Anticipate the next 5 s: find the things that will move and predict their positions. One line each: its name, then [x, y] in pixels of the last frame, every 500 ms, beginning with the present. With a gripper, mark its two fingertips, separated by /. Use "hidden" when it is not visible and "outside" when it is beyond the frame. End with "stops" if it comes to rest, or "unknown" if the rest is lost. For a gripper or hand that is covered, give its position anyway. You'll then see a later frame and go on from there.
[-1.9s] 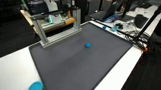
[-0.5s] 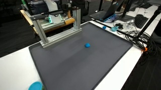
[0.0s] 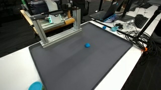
gripper: outside outside [62, 0]/outside [64, 2]/[74, 1] [65, 5]/[74, 4] [65, 7]/[72, 6] [65, 7]/[71, 7] [66, 7]/[71, 7] [65, 7]/[71, 6] [65, 7]/[71, 6] [65, 6]/[71, 5]

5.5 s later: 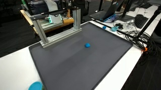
wooden roller: [68, 19] [69, 19] [71, 19] [73, 18] [79, 19] [88, 25] [86, 29] [87, 36] [89, 38] [88, 39] [87, 40]
gripper: [65, 5]/[72, 5] [66, 6]/[71, 5] [66, 7]/[72, 6] [67, 7]/[72, 6] [73, 3]/[79, 2] [84, 8]/[90, 7] [83, 15]/[88, 14] [85, 24]/[90, 23] [87, 26]/[92, 25] [86, 27]/[91, 26] [85, 28]/[90, 27]

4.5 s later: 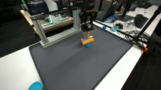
wooden roller: [88, 39] [87, 40] [86, 40] [86, 40] [88, 40] [89, 42] [88, 42] [87, 41] [87, 42] [86, 42] [85, 41]
gripper: [86, 27]/[91, 26] [85, 28]/[90, 27] [84, 29]/[89, 28] [84, 29]/[89, 28] [86, 28]/[91, 27] [86, 31]/[91, 29] [86, 31]/[90, 29] [85, 30]/[90, 29] [85, 31]/[90, 30] [85, 31]/[90, 30] [84, 31]/[89, 30]

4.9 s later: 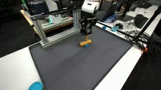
wooden roller: [86, 41] [82, 37] [83, 37] [86, 37] [88, 37] [87, 41] [86, 42] stops
blue dough lump: [86, 45] [83, 42] [84, 43] [84, 44] [85, 45] stops
gripper: [84, 31]/[89, 30] [82, 32]/[86, 31] [83, 31]/[87, 31] [86, 28]/[90, 27] [87, 26]/[92, 25] [86, 32]/[91, 31] [85, 32]/[90, 31] [84, 32]/[89, 31] [83, 33]/[88, 32] [84, 33]/[89, 32] [84, 34]/[90, 33]

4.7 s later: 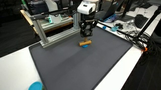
wooden roller: [85, 42] [86, 42] [86, 43] [86, 44] [86, 47] [85, 51] [86, 48] [89, 44] [91, 40] [88, 37] [86, 33]
blue dough lump: [85, 46] [85, 46] [85, 46] [85, 47] [85, 50] [84, 53] [85, 50] [88, 49] [91, 49] stops
gripper: [84, 33]/[89, 33] [84, 34]/[90, 34] [85, 34]/[90, 34] [85, 34]/[91, 34] [85, 34]/[91, 35] [84, 39]/[90, 40] [84, 36]/[90, 36] [87, 34]/[92, 34] [91, 29]/[96, 28] [89, 26]/[95, 25] [84, 16]/[91, 17]

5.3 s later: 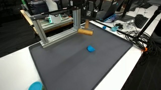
wooden roller: [86, 29] [89, 29] [91, 34] [94, 39] [94, 44] [93, 44] [93, 45] [93, 46] [92, 46] [91, 47] [90, 47]
gripper: [85, 14]/[92, 15] [88, 14]/[94, 16] [92, 17]/[98, 19] [96, 23]/[100, 26] [96, 30]/[99, 33] [95, 30]/[99, 33] [95, 32]/[98, 35] [95, 33]/[99, 36] [95, 34]/[98, 37] [95, 34]/[98, 37] [93, 35]/[95, 38]

